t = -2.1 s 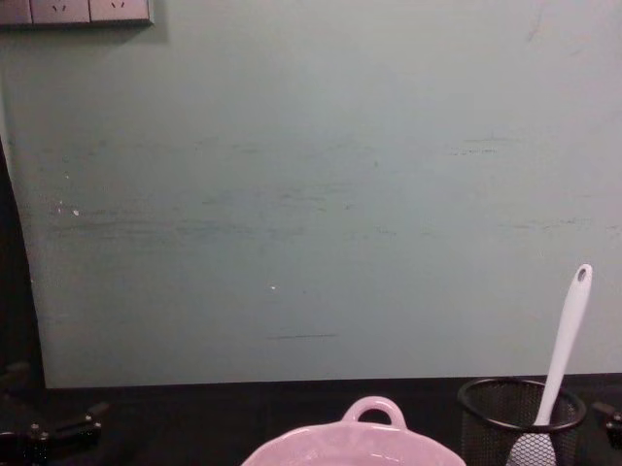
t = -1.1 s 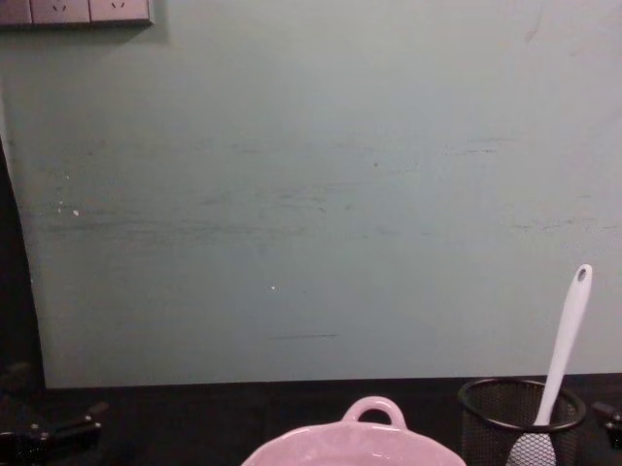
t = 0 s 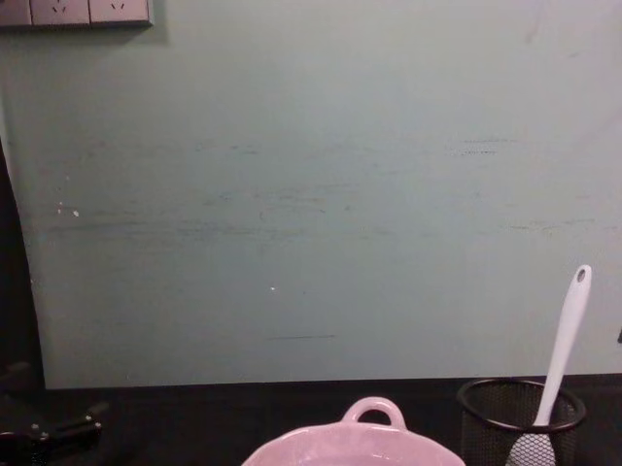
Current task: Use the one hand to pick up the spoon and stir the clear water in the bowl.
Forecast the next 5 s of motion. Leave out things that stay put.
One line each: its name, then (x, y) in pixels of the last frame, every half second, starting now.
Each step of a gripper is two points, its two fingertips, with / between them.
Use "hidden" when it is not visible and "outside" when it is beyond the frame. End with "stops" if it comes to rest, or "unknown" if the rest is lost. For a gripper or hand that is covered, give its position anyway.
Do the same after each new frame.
white silicone spatula: (550, 394) (550, 394) (550, 394) (550, 394) (550, 394) (551, 381) (552, 360) (533, 256) (430, 199) (379, 266) (346, 360)
robot's right gripper: outside (581, 319)/outside (537, 319)/(590, 344) (528, 313)/(582, 336) (539, 318)/(571, 332) (556, 325)/(564, 328) (553, 304)/(560, 306) (539, 196)/(546, 196) (444, 103)/(451, 104) (340, 242)/(347, 240) (341, 315)/(347, 312)

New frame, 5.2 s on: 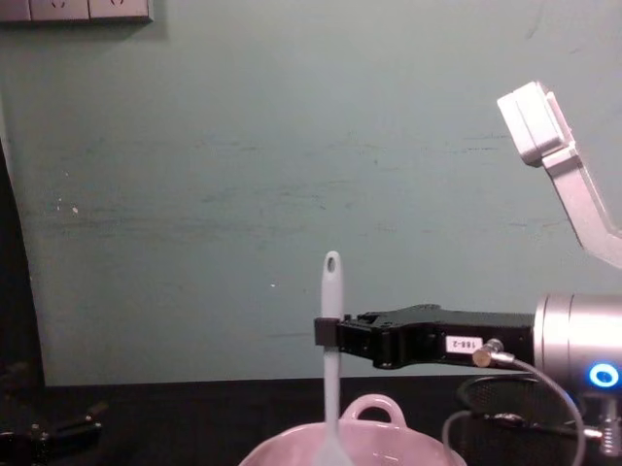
white silicone spatula: (332, 398) (312, 377) (348, 383) (342, 399) (306, 396) (337, 369) (345, 392) (310, 397) (332, 371) (372, 383) (304, 408)
robot's right gripper: (324, 329)/(330, 326) (301, 316)/(308, 314) (343, 303)/(350, 299) (333, 324)/(340, 320) (275, 330)/(283, 326) (326, 297)/(333, 293) (340, 329)/(348, 325) (283, 334)/(291, 330) (318, 302)/(326, 298) (363, 316)/(371, 312) (292, 335)/(300, 331)

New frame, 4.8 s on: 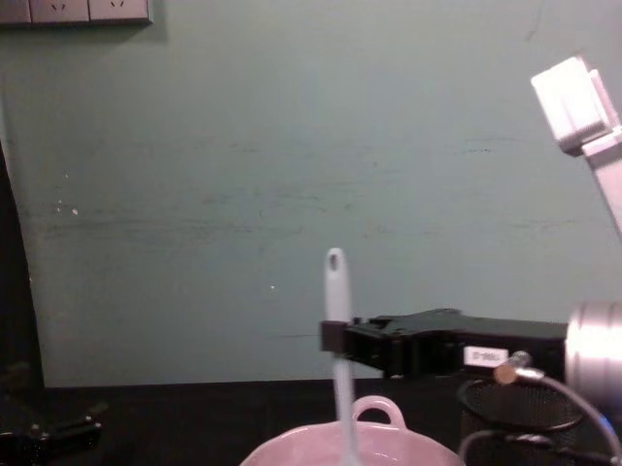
white silicone spatula: (345, 406) (305, 382) (339, 357) (345, 366) (301, 389) (341, 347) (389, 365) (372, 359) (351, 351) (371, 360) (340, 383)
robot's right gripper: (332, 333)/(339, 329) (273, 321)/(281, 318) (328, 292)/(336, 289) (350, 306)/(358, 302) (287, 325)/(295, 321) (329, 285)/(337, 282) (382, 301)/(389, 298) (296, 332)/(305, 328) (319, 292)/(327, 289) (372, 295)/(380, 291) (324, 324)/(332, 319)

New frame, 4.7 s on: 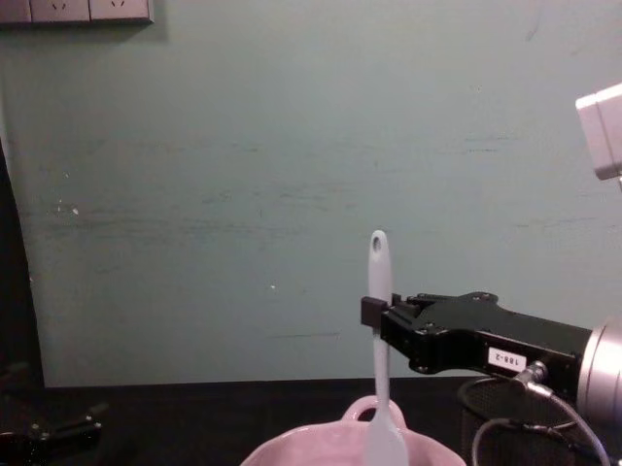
white silicone spatula: (382, 371) (303, 394) (343, 349) (382, 365) (339, 390) (341, 351) (401, 305) (473, 262) (544, 256) (556, 309) (548, 360)
robot's right gripper: (368, 307)/(376, 304) (292, 328)/(300, 323) (325, 280)/(333, 277) (376, 300)/(384, 296) (324, 331)/(332, 327) (332, 280)/(341, 278) (381, 238)/(390, 238) (470, 188)/(479, 191) (583, 182)/(591, 187) (573, 246)/(581, 251) (577, 295)/(585, 301)

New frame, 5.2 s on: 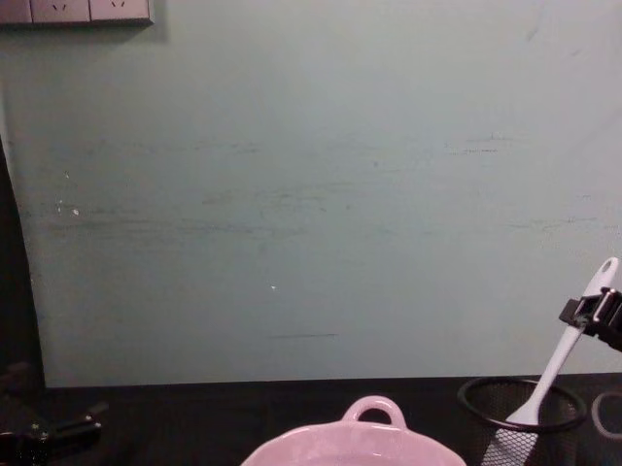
white silicone spatula: (550, 375) (546, 389) (543, 394) (535, 393) (540, 395) stops
robot's right gripper: (571, 310)/(580, 316) (566, 324)/(574, 330) (558, 334)/(566, 339) (551, 332)/(559, 337) (543, 328)/(564, 340) (527, 318)/(578, 349) (522, 316)/(586, 353) (569, 336)/outside outside outside outside

